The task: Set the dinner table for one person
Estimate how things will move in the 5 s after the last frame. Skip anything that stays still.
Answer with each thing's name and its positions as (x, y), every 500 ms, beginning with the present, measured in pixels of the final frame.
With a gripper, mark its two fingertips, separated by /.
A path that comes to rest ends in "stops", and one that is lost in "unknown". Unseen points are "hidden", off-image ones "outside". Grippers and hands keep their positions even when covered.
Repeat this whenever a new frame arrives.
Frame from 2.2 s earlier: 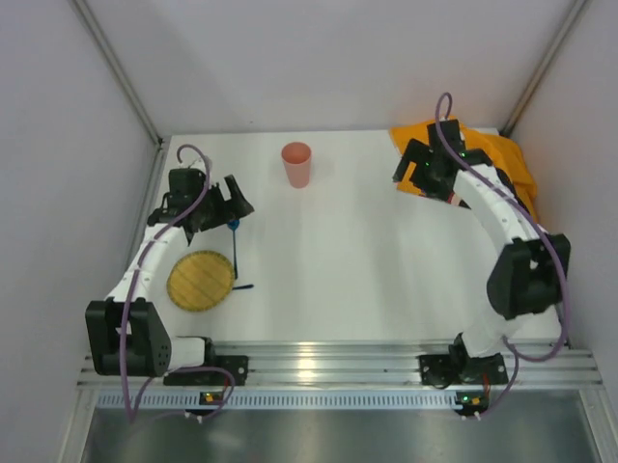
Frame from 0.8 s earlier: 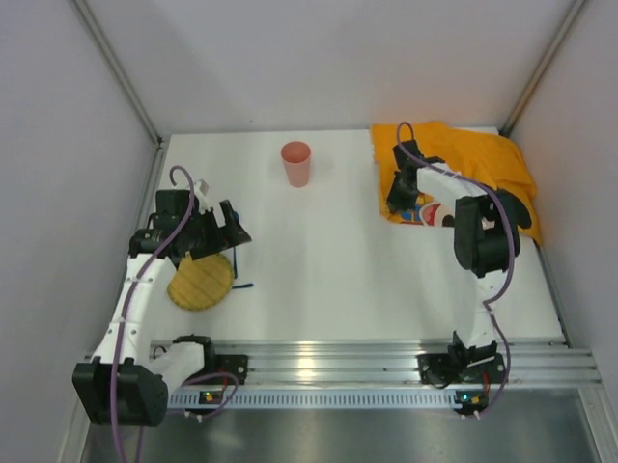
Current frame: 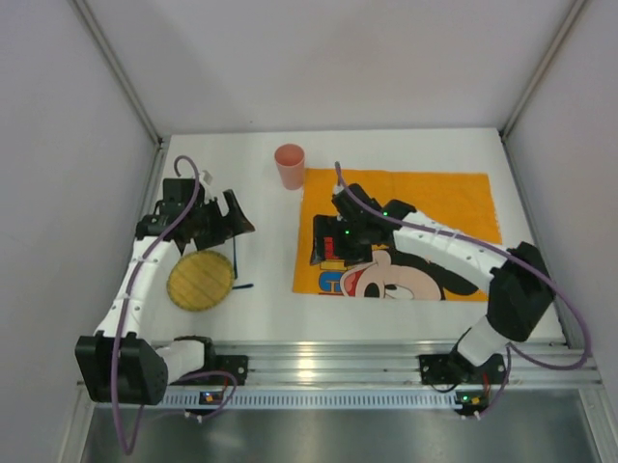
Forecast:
orange Mickey Mouse placemat: (399, 234) (399, 234) (389, 238) (370, 252) (367, 256) (367, 256) (366, 256) (344, 270) (329, 280) stops
pink cup: (290, 166) (290, 166) (287, 166) (274, 169) (273, 168) (275, 166) (277, 168) (272, 154) (291, 152) (365, 208) (395, 239)
round yellow woven plate: (201, 280) (201, 280) (201, 280) (201, 280) (201, 280) (201, 280) (201, 280) (196, 283) (190, 286) stops
robot's left gripper: (225, 240)/(253, 228) (249, 166)/(275, 151) (257, 151)/(282, 137) (259, 157)/(286, 147) (239, 150)/(267, 139) (284, 154)/(311, 147) (294, 170)/(296, 169) (285, 155)/(288, 154) (284, 141)/(287, 141) (391, 211)/(394, 212) (409, 253)/(412, 255)
robot's right gripper: (313, 261)/(345, 262) (365, 230)/(387, 234) (351, 240)/(364, 241) (326, 258)/(337, 258) (326, 258)/(337, 258) (328, 259)/(338, 259) (328, 259)/(338, 260) (294, 270)/(300, 270) (302, 284)/(324, 277) (396, 240)/(432, 249) (430, 268)/(466, 283)

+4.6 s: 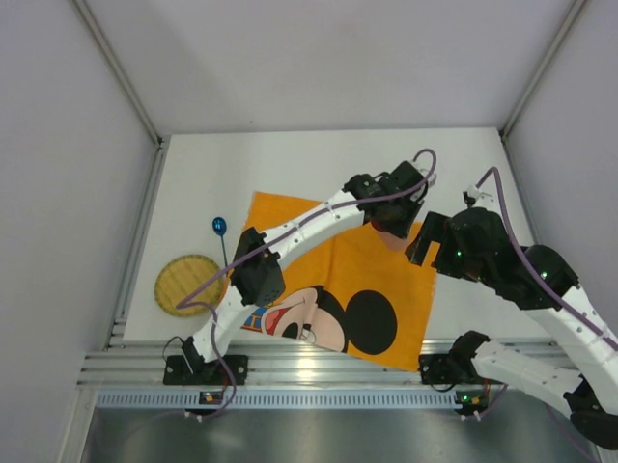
pink cup: (391, 231) (396, 242) (393, 246) (370, 239) (364, 237) (365, 236) (367, 235) (369, 237) (403, 235) (412, 252) (407, 250)
robot's left gripper: (402, 233)/(405, 235) (408, 254)/(412, 256) (398, 236)/(430, 249) (365, 179)/(401, 185) (290, 220)/(320, 216) (353, 208)/(375, 207) (347, 212)/(369, 213) (349, 223)/(365, 223) (412, 217)/(412, 217) (427, 264)/(427, 264) (417, 251)/(417, 251)
robot's right gripper: (409, 249)/(446, 260) (432, 269)/(468, 284) (431, 273)/(466, 287) (414, 273)/(449, 286) (365, 243)/(400, 251) (427, 253)/(460, 270) (437, 267)/(470, 286) (436, 270)/(470, 287) (436, 271)/(470, 287) (452, 256)/(489, 274) (456, 256)/(493, 275)

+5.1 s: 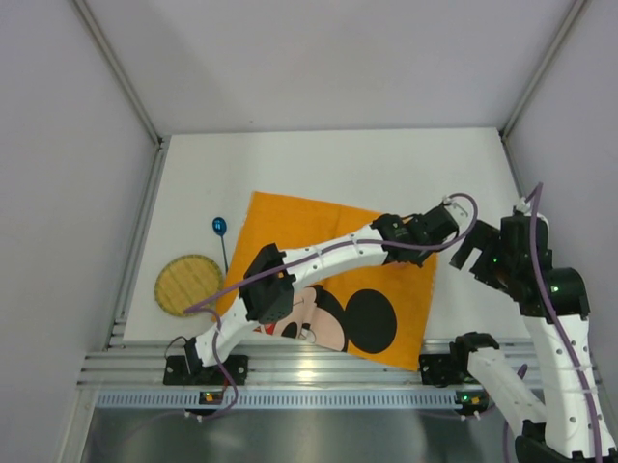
orange Mickey Mouse placemat: (329, 280) (329, 280) (329, 280) (329, 280) (330, 279) (331, 275) (341, 265) stops
pink cup: (406, 247) (405, 245) (405, 245) (405, 245) (405, 244) (405, 239) (412, 223) (414, 218) stops
round yellow woven plate: (189, 286) (189, 286) (189, 286) (189, 286) (189, 286) (189, 286) (189, 286) (189, 286) (189, 286) (188, 286) (176, 286)
robot's left gripper: (415, 249)/(417, 251) (399, 233)/(426, 256) (393, 179)/(429, 200) (303, 182)/(340, 193) (267, 192)/(306, 199) (271, 197)/(308, 203) (267, 197)/(304, 202) (225, 220)/(261, 218) (189, 242)/(220, 231) (189, 265)/(218, 260) (198, 273)/(202, 273)
robot's right gripper: (456, 257)/(493, 276) (454, 260)/(491, 279) (449, 241)/(483, 262) (441, 235)/(468, 257) (432, 235)/(450, 252) (432, 232)/(432, 232) (432, 208)/(433, 209) (424, 189)/(443, 208) (448, 179)/(475, 201) (435, 229)/(463, 252) (435, 230)/(462, 252)

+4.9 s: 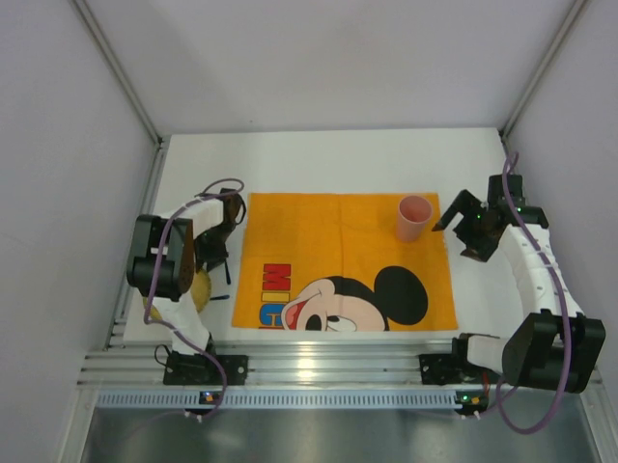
round yellow woven plate: (178, 287) (167, 280) (262, 212) (328, 253) (329, 262) stops
blue spoon: (223, 249) (223, 249) hidden (223, 249) (223, 249) (223, 249) (223, 249) (225, 241) (269, 230) (288, 227) (288, 227)
robot's left gripper: (197, 271)/(206, 271) (196, 269)/(196, 269) (269, 199)/(269, 199) (356, 252)/(356, 252) (334, 253)/(366, 265) (218, 255)/(248, 249) (214, 241)/(230, 235) (223, 229)/(223, 229) (290, 195)/(290, 195) (339, 233)/(351, 233) (284, 209)/(298, 210)
robot's right gripper: (435, 230)/(462, 252) (435, 230)/(462, 252) (441, 232)/(468, 256) (456, 244)/(486, 269) (459, 250)/(491, 275) (451, 249)/(483, 273) (451, 243)/(484, 266) (453, 242)/(487, 264) (460, 213)/(492, 238) (463, 230)/(498, 254) (461, 237)/(496, 260)

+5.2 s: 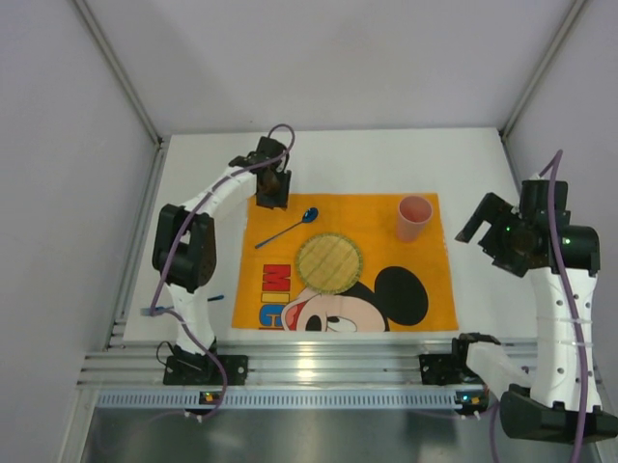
blue spoon: (288, 227) (288, 227) (289, 227) (290, 229) (290, 229) (291, 230) (292, 229) (310, 224) (366, 254) (383, 277) (383, 277)
robot's left gripper: (275, 208)/(286, 209) (285, 219)/(293, 220) (287, 224)/(294, 225) (287, 226)/(295, 227) (289, 220)/(296, 221) (293, 228)/(299, 229) (294, 224)/(294, 224) (301, 209)/(301, 209) (380, 257)/(380, 257) (368, 267)/(395, 262) (218, 272)/(237, 245)
robot's right gripper: (459, 237)/(494, 260) (459, 238)/(492, 263) (460, 241)/(494, 266) (461, 241)/(495, 266) (461, 244)/(495, 269) (460, 244)/(495, 269) (461, 244)/(495, 269) (459, 242)/(493, 267) (463, 239)/(499, 262) (456, 244)/(493, 263) (448, 247)/(485, 265)

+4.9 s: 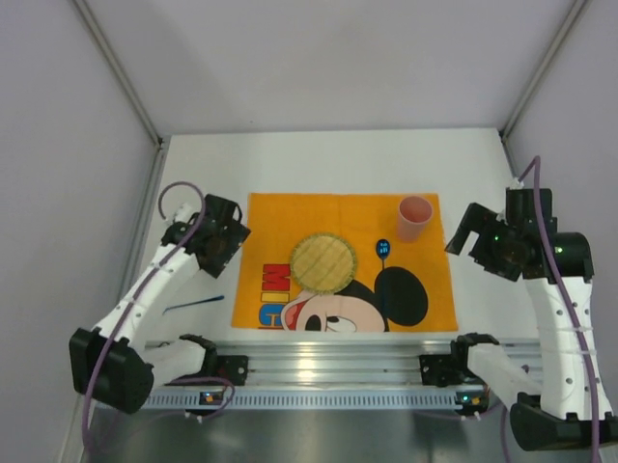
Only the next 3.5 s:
blue fork: (182, 305) (182, 305) (182, 305) (183, 272) (239, 225) (262, 253) (270, 267) (270, 267)
robot's left gripper: (224, 265)/(244, 238) (190, 311)/(204, 283) (196, 312)/(204, 292) (199, 287)/(199, 287) (244, 236)/(244, 236) (261, 266)/(261, 266) (254, 272)/(275, 271) (235, 239)/(265, 236)
robot's right gripper: (449, 247)/(486, 265) (439, 250)/(476, 265) (438, 251)/(477, 262) (439, 248)/(479, 258) (437, 248)/(476, 262) (438, 255)/(475, 271) (438, 255)/(475, 273) (438, 259)/(471, 269)

